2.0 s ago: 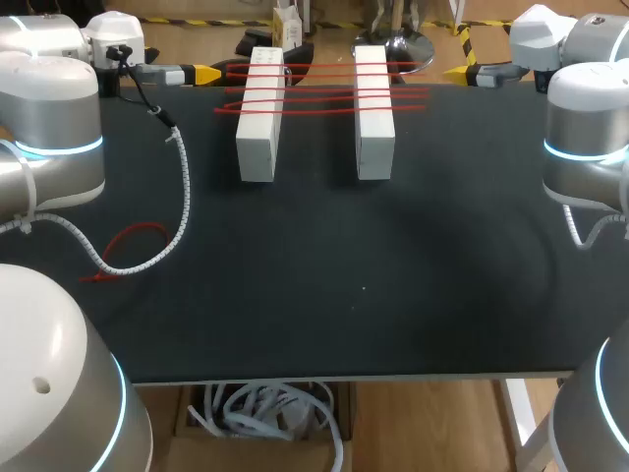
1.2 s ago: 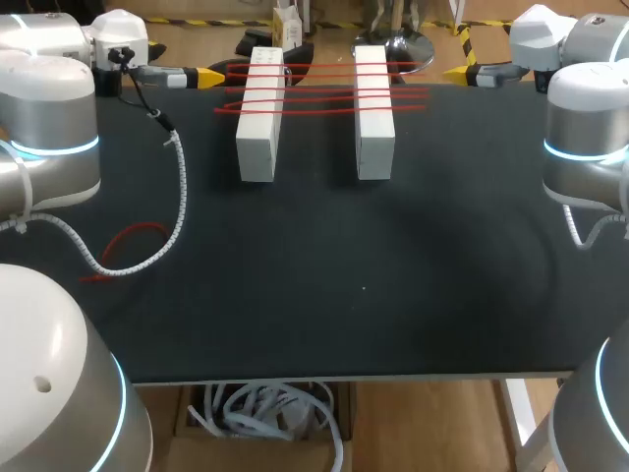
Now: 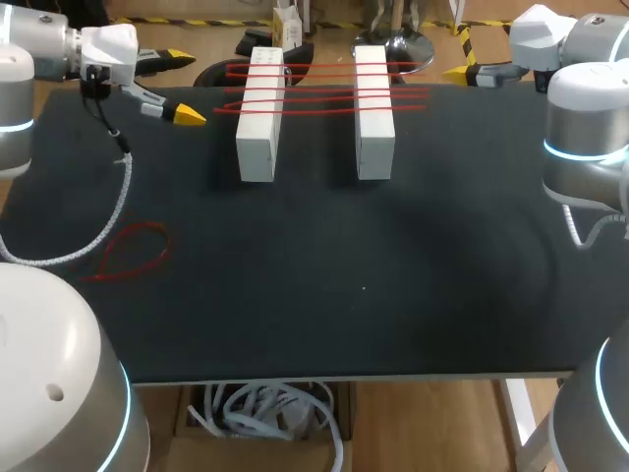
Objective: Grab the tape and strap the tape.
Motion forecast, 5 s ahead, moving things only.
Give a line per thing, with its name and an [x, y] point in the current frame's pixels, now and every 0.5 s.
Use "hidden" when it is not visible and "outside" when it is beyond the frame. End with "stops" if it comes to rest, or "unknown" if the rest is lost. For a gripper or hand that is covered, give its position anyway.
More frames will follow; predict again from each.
red zip tie: [320, 112] [320, 112] [320, 112] [320, 112] [320, 112] [321, 114] [323, 115] [323, 96] [326, 74] [324, 76] [333, 45]
robot's left gripper: [198, 88] [205, 97] [213, 102] [214, 107] [215, 109] [215, 111] [216, 108] [218, 88] [216, 65] [215, 64] [221, 49]

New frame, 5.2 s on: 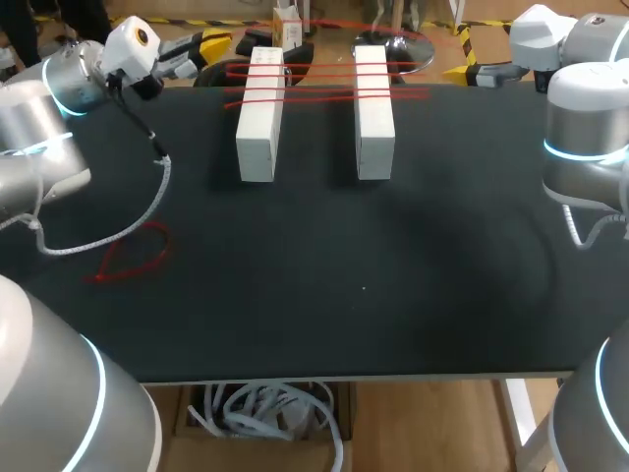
red zip tie: [340, 25] [347, 11] stops
robot's left gripper: [224, 39] [230, 19] stops
robot's right gripper: [476, 53] [476, 53] [476, 53] [476, 53] [487, 89] [469, 100] [451, 97] [441, 85] [438, 65] [442, 47] [438, 39]

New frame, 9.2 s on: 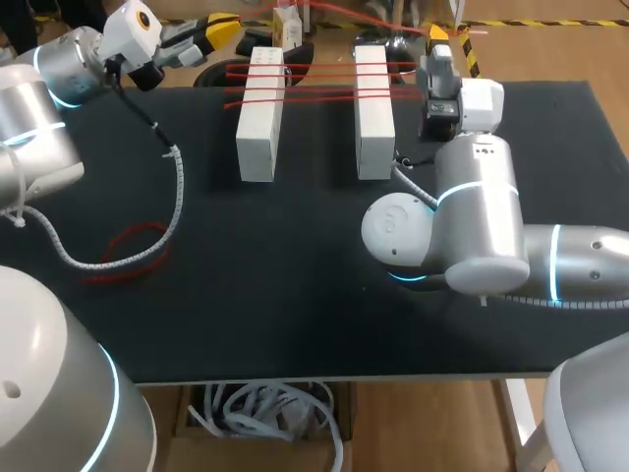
red zip tie: [358, 15] [356, 12] [355, 9] [354, 6] [356, 4] [356, 4] [356, 4] [377, 20] [380, 18] [378, 21] [362, 27]
robot's left gripper: [231, 21] [234, 15] [233, 6] [239, 1] outside stops
robot's right gripper: [435, 38] [435, 38] [435, 38] [435, 38] [435, 38] [435, 38] [435, 38] [456, 36] [467, 34] [465, 15] outside

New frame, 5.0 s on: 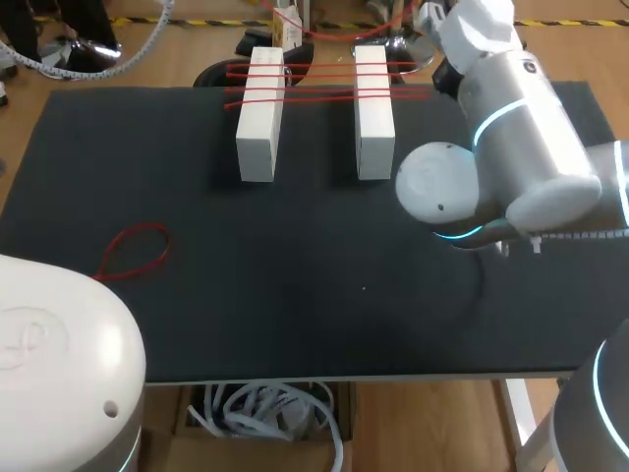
red zip tie: [362, 27] [353, 27] [344, 27] [336, 28] [329, 31] [322, 33] [317, 30] [313, 28] [304, 22] [300, 19] [300, 18]

